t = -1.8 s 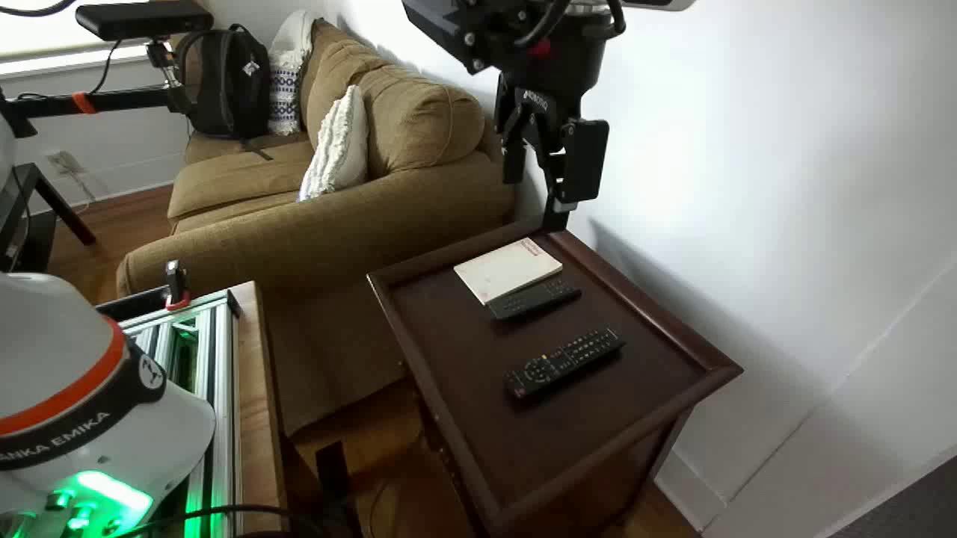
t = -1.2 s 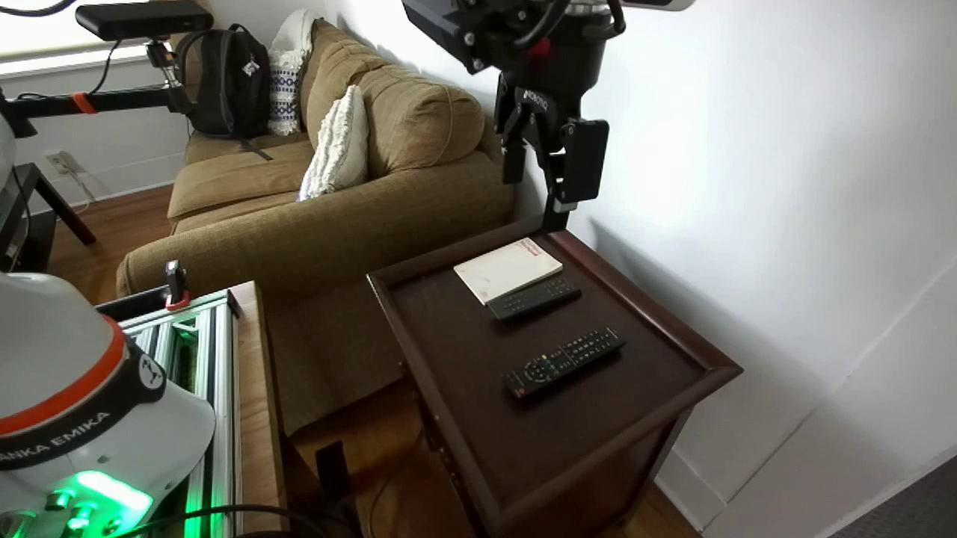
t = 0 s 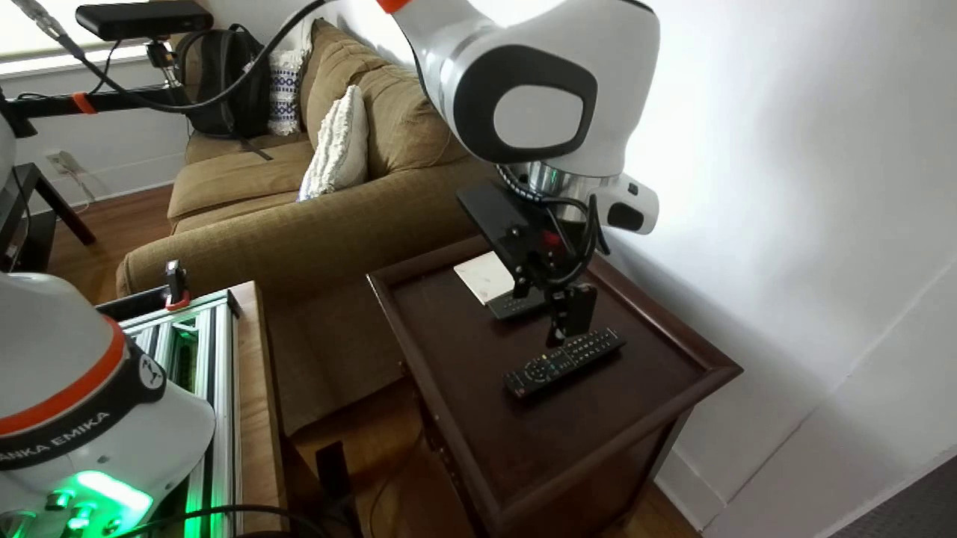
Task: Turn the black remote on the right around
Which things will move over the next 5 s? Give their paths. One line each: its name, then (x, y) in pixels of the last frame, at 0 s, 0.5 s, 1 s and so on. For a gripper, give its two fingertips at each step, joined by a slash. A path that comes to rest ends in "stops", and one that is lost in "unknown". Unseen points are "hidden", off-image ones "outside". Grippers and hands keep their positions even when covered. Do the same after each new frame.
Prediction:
long black remote control: (565, 363) (565, 363) (565, 363) (565, 363) (565, 363) (565, 362) (566, 358) (573, 352) (583, 360) stops
gripper: (554, 344)/(521, 299) (569, 370)/(537, 326) (581, 385)/(548, 340) (586, 369)/(550, 330) (588, 372)/(552, 335) (578, 372)/(557, 349) (575, 373)/(564, 347) (575, 369)/(575, 342) (581, 380)/(588, 353) stops

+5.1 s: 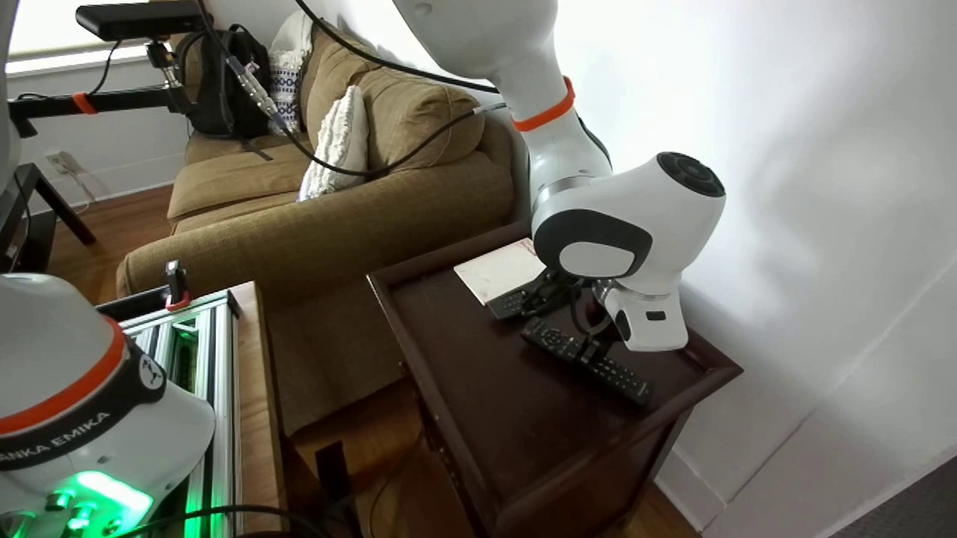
gripper: (579, 378)/(593, 356) (579, 378)/(596, 358) (581, 374)/(608, 339) (595, 372)/(605, 331) (596, 377)/(584, 334) (602, 370)/(568, 332) (608, 363)/(565, 330) (610, 352)/(555, 335) (610, 348)/(554, 333) (614, 340)/(556, 336) (609, 343)/(552, 346)

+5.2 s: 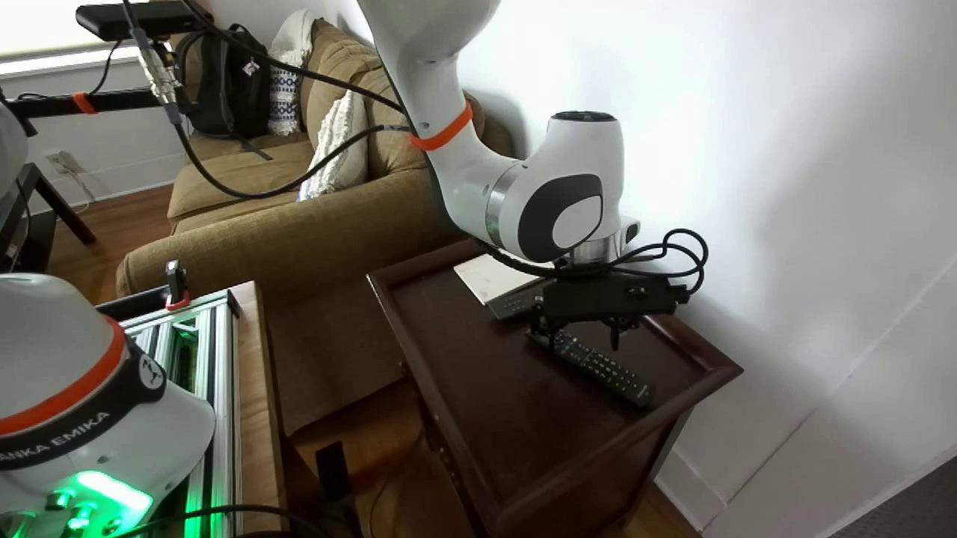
long black remote control: (589, 363) (589, 363) (589, 363) (589, 363) (589, 366) (583, 366) (574, 363) (566, 360) stops
gripper: (611, 345)/(555, 350) (613, 347)/(558, 355) (615, 346)/(563, 358) (609, 353)/(558, 366) (601, 359)/(568, 368) (595, 363)/(566, 369) (588, 359)/(557, 356) (587, 362)/(556, 350) (577, 364)/(552, 346) stops

